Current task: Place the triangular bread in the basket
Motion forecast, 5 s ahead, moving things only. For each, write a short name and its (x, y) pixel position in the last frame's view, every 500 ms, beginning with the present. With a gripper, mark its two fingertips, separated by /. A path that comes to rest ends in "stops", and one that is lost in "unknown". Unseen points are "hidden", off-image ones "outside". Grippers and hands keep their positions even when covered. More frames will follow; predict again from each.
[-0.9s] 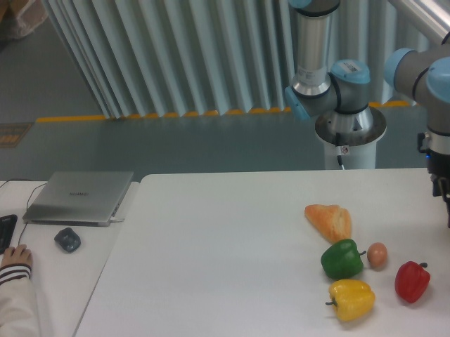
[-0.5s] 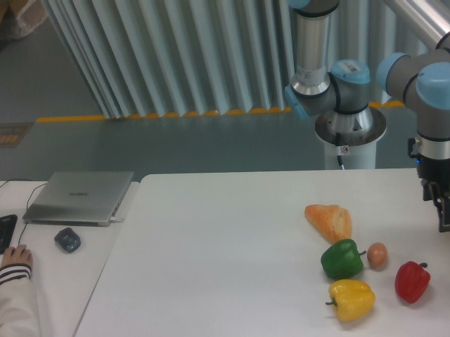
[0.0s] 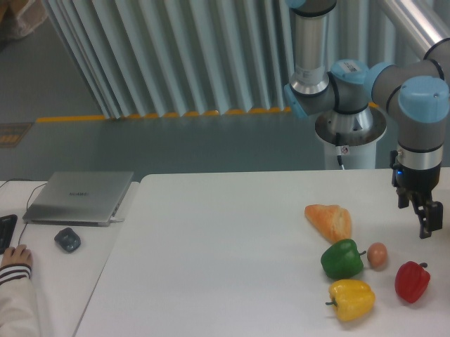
triangular bread: (330, 221) (330, 221) (330, 221) (330, 221) (330, 221) (330, 221) (330, 221) (330, 221) (335, 214) (339, 207) (373, 198)
gripper: (425, 237)/(404, 209) (405, 240)/(384, 212) (344, 229)/(336, 201) (331, 231)/(333, 201) (337, 228)/(347, 198) (335, 227)/(345, 197) (327, 231)/(336, 201) (330, 230)/(335, 212) (334, 218)/(335, 216) (347, 204)/(347, 202) (374, 193)/(374, 192)

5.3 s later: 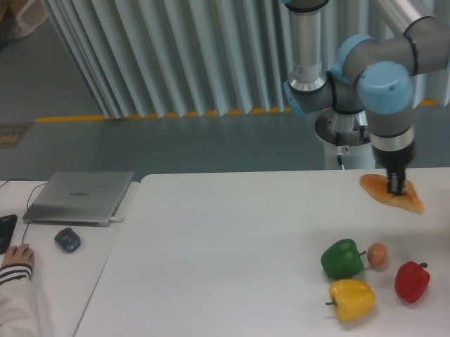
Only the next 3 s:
gripper: (409, 191)/(409, 190) outside outside outside outside outside outside/(442, 200)

